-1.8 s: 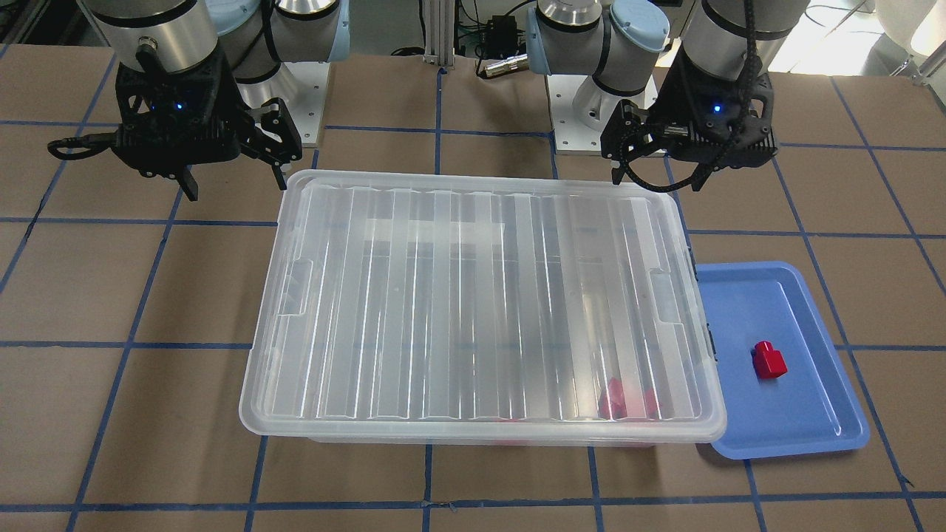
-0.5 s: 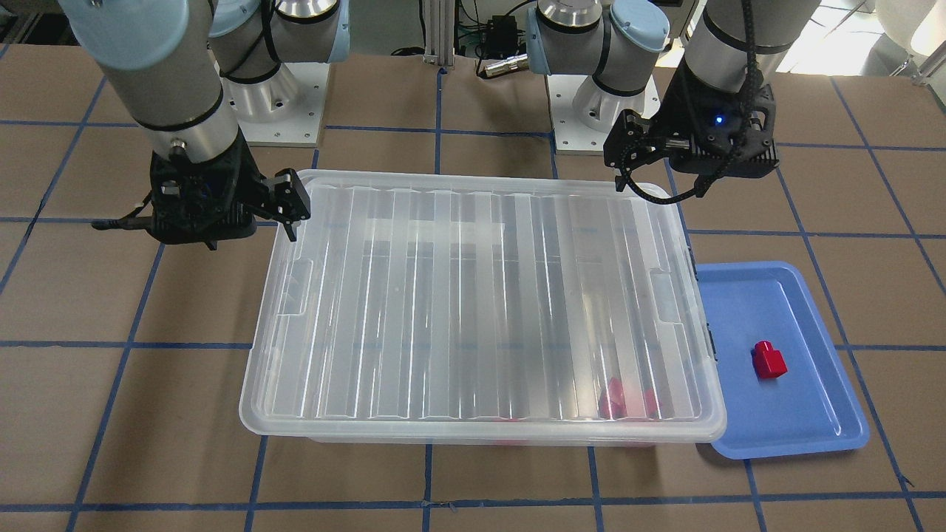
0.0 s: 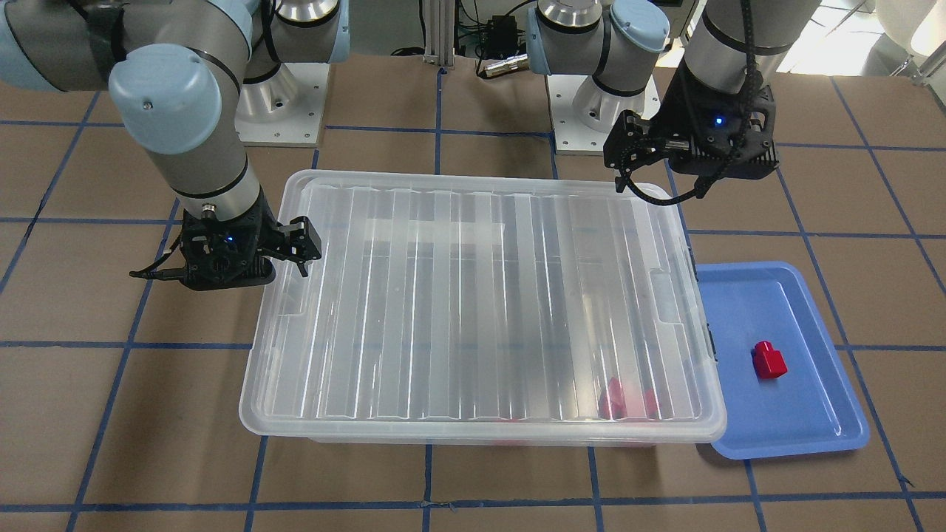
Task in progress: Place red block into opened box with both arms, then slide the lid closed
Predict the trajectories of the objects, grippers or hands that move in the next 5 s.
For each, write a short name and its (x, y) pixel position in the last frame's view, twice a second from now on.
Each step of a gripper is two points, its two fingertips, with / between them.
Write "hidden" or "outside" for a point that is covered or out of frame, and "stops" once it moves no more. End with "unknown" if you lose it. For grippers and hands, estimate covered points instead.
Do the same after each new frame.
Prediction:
clear plastic lid: (482, 303) (458, 303) (412, 305) (379, 305) (357, 304) (337, 303) stops
red block: (769, 359) (769, 359) (769, 359) (769, 359) (769, 359) (769, 359) (769, 359) (768, 359) (775, 351) (789, 337) (794, 324)
robot's left gripper: (693, 193)/(621, 188) (693, 192)/(620, 187) (713, 184)/(640, 180) (797, 225)/(735, 224) (821, 295)/(770, 291) (815, 339)/(768, 338) (813, 369)/(767, 369) (795, 375)/(748, 375) (782, 373)/(745, 372) (772, 359)/(755, 359) (811, 334)/(792, 333)
robot's right gripper: (303, 274)/(238, 281) (266, 281)/(199, 283) (203, 287)/(135, 281) (168, 284)/(98, 277) (144, 281)/(72, 275) (132, 279)/(59, 273) (141, 239)/(57, 236) (245, 185)/(160, 185) (280, 185)/(199, 179) stops

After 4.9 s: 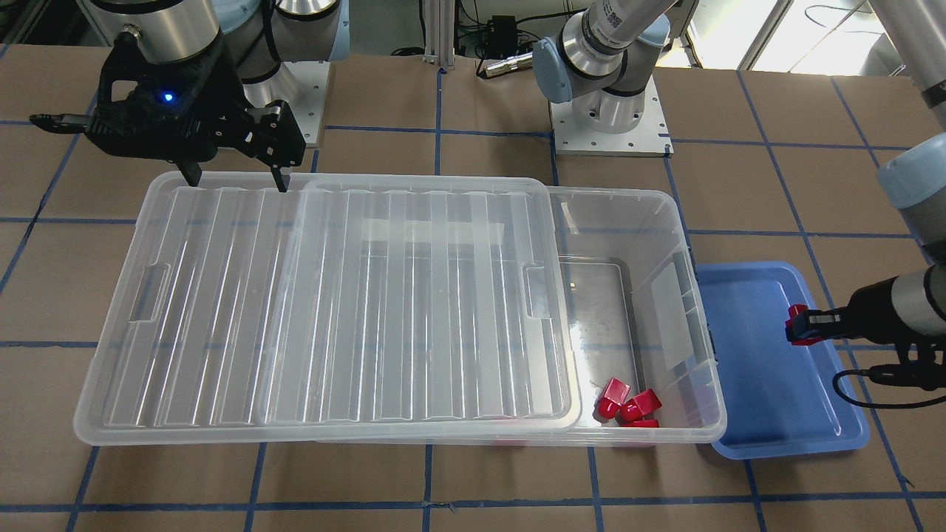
red block: (801, 325) (742, 317) (683, 308) (646, 304) (630, 303) (614, 303) (603, 310) (594, 317) stops
robot's left gripper: (805, 337)/(785, 336) (775, 316)/(752, 313) (683, 306)/(660, 305) (645, 310)/(624, 310) (628, 313)/(608, 312) (618, 310)/(599, 310) (615, 311)/(595, 312) (620, 312)/(590, 313) (640, 309)/(587, 311) (663, 292)/(604, 294) (694, 244)/(626, 246)
robot's right gripper: (282, 188)/(202, 183) (282, 189)/(202, 184) (280, 190)/(200, 185) (279, 190)/(199, 185) (279, 190)/(199, 184) (279, 190)/(199, 184) (279, 190)/(199, 185) (276, 191)/(196, 186) (262, 192)/(181, 185) (191, 199)/(108, 190) (100, 209)/(16, 209)

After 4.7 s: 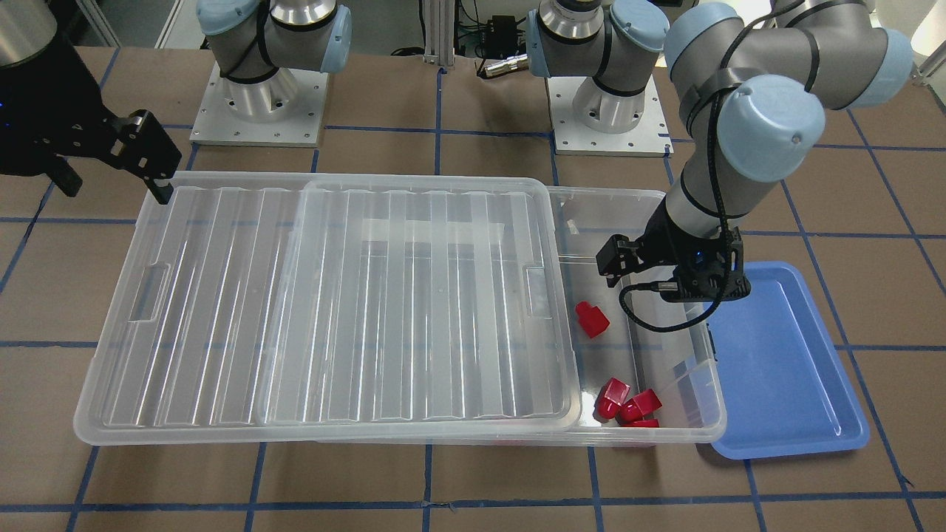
clear plastic lid: (337, 303) (337, 303) (337, 303) (343, 303) (364, 306) (410, 307) (458, 309) stops
robot's left gripper: (671, 281)/(610, 283) (700, 223)/(631, 224) (698, 204)/(629, 205) (695, 213)/(626, 211) (695, 212)/(625, 209) (693, 211)/(624, 209) (692, 210)/(623, 208) (691, 209)/(622, 207) (694, 208)/(624, 206) (695, 205)/(624, 203) (696, 197)/(625, 194)
robot's right gripper: (168, 201)/(84, 193) (79, 221)/outside (102, 268)/(33, 267) (124, 279)/(59, 279) (169, 284)/(104, 284) (217, 286)/(154, 285) (237, 286)/(172, 285) (206, 240)/(129, 238) (260, 191)/(182, 190) (273, 189)/(195, 186) (274, 183)/(197, 180)

